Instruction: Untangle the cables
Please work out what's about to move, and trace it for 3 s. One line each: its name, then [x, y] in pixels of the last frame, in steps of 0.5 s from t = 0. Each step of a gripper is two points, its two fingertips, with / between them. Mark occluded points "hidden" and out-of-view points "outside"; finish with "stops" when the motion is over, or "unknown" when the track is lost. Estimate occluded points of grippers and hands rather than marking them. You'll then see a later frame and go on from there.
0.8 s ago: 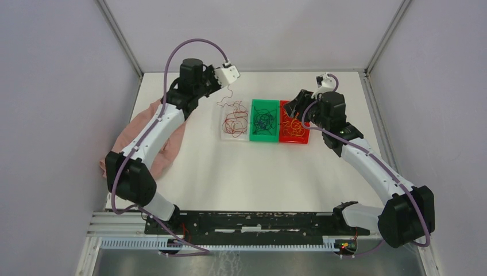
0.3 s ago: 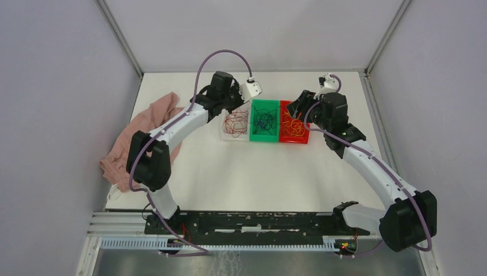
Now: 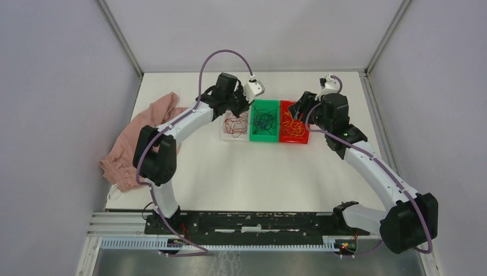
robot's left gripper: [249, 109]/[249, 109] [237, 106]/[237, 106] [229, 108]/[234, 112] [224, 86]/[236, 102] [179, 87]/[197, 94] [183, 130]/[200, 132] [180, 139]/[198, 142]
robot's right gripper: [290, 107]/[301, 108] [293, 109]/[304, 110] [293, 111]/[304, 113] [293, 106]/[305, 107] [319, 104]/[341, 111] [342, 128]/[363, 137] [325, 133]/[346, 137]

